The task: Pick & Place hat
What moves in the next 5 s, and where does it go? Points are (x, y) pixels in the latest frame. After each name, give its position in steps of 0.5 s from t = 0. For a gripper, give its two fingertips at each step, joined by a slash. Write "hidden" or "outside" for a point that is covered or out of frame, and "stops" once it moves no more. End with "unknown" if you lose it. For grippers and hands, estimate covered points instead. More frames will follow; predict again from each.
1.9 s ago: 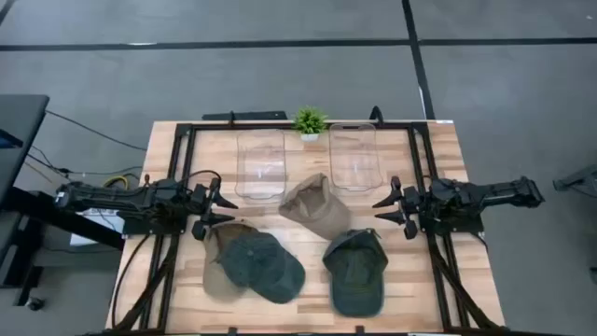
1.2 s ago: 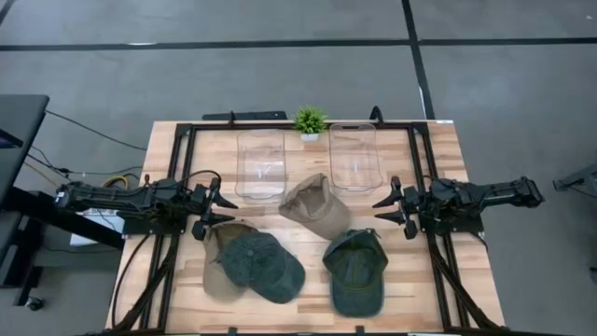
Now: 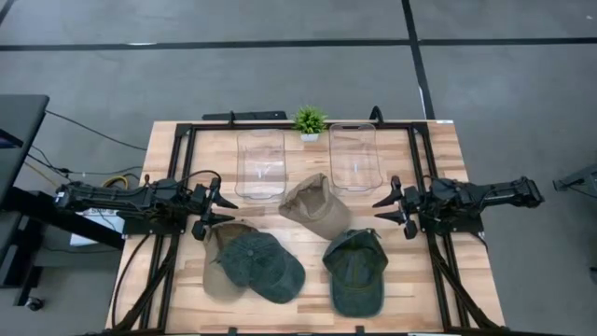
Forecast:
robot's left gripper: (238, 209)/(236, 218) (238, 208)/(236, 218) (237, 205)/(235, 214) (243, 204)/(240, 213) (270, 208)/(268, 217) (280, 228)/(277, 238) (277, 235)/(273, 245) (278, 231)/(275, 241) stops
robot's right gripper: (374, 215)/(372, 208) (381, 206)/(378, 198) (382, 201)/(379, 193) (380, 207)/(377, 198) (355, 216)/(353, 208) (337, 226)/(335, 218) (344, 224)/(343, 216) (346, 223)/(345, 214) (336, 203)/(335, 195) (321, 181)/(322, 173) (310, 179)/(311, 171)

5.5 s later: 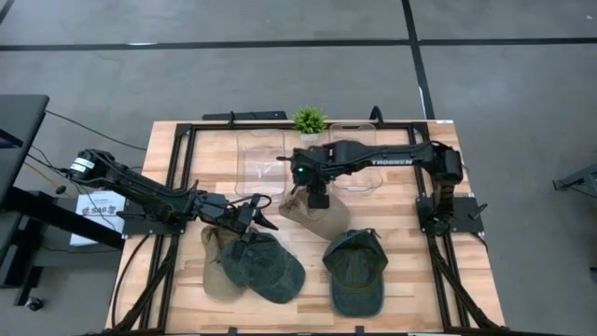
robot's left gripper: (278, 230)/(275, 240) (270, 212)/(269, 222) (258, 202)/(259, 211) stops

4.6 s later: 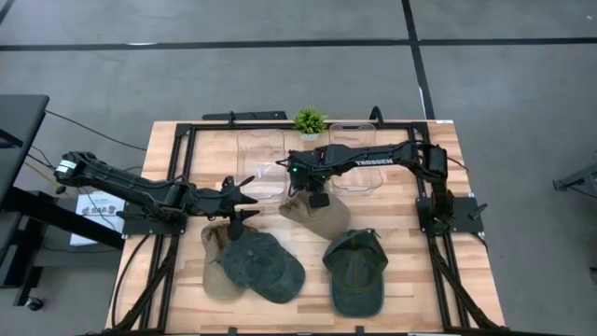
tan baseball cap: (315, 207) (315, 207) (317, 209) (318, 209) (317, 207) (312, 203) (307, 199) (304, 192) (311, 183) (319, 173) (321, 172)
robot's left gripper: (258, 202)/(259, 211) (258, 202)/(259, 211) (258, 202)/(259, 211) (258, 202)/(259, 211) (258, 202)/(259, 211) (258, 202)/(260, 211) (258, 202)/(260, 211) (259, 201)/(260, 210) (261, 199)/(262, 208) (266, 193)/(267, 204) (278, 197)/(278, 208)
robot's right gripper: (308, 186)/(308, 185) (308, 186)/(308, 186) (308, 187)/(308, 187) (312, 189)/(312, 189) (312, 187)/(312, 187) (310, 185)/(310, 185) (308, 180)/(308, 180) (308, 178)/(308, 178) (316, 162)/(316, 162) (325, 142)/(325, 142) (323, 144)/(323, 144)

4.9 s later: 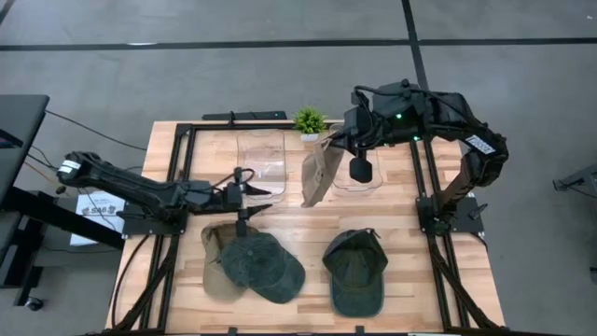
tan baseball cap: (321, 172) (320, 171) (320, 170) (320, 169) (319, 168) (317, 168) (314, 170) (311, 171) (305, 193) (303, 204) (302, 208)
robot's left gripper: (272, 194)/(273, 204) (292, 200)/(293, 211) (305, 195)/(306, 206) (306, 190)/(307, 200) (306, 195)/(306, 196) (306, 195)/(306, 196) (304, 197)/(304, 198) (293, 197)/(293, 198) (279, 220)/(278, 221) (274, 230)/(273, 231) (274, 229)/(274, 230)
robot's right gripper: (323, 144)/(323, 143) (323, 144)/(323, 144) (323, 142)/(323, 142) (323, 144)/(323, 144) (323, 143)/(323, 143) (323, 144)/(323, 144) (327, 151)/(328, 145) (334, 173)/(333, 153) (339, 161)/(340, 143) (337, 100)/(341, 94) (309, 93)/(309, 93)

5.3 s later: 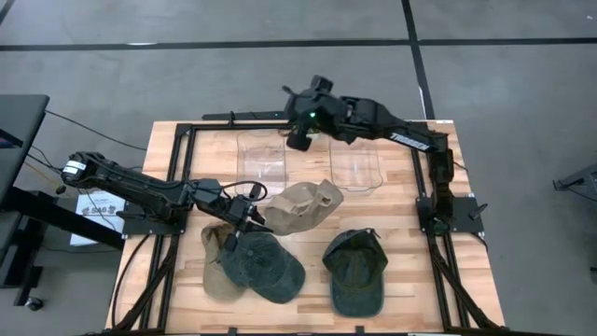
tan baseball cap: (302, 208) (302, 208) (305, 211) (308, 220) (311, 224) (311, 223) (311, 218) stops
robot's right gripper: (292, 109)/(292, 109) (281, 146)/(281, 146) (282, 170)/(282, 170) (284, 192)/(284, 192) (290, 204)/(290, 204) (291, 204)/(291, 204) (289, 184)/(289, 184) (287, 187)/(287, 187) (284, 152)/(284, 152) (298, 110)/(298, 110) (330, 98)/(330, 98)

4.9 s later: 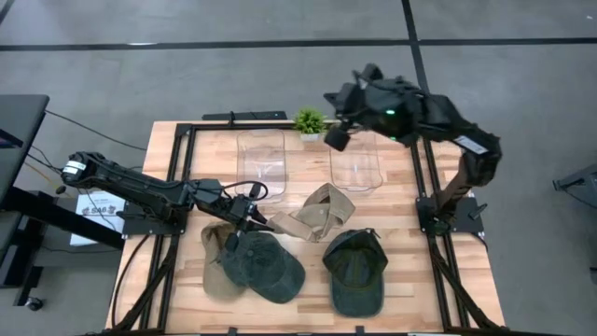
robot's right gripper: (325, 97)/(325, 97) (345, 134)/(345, 134) (349, 202)/(349, 202) (341, 227)/(341, 227) (329, 245)/(328, 237) (320, 248)/(317, 233) (316, 236)/(314, 228) (316, 235)/(316, 235) (316, 215)/(316, 215) (309, 198)/(309, 198) (321, 200)/(321, 200)

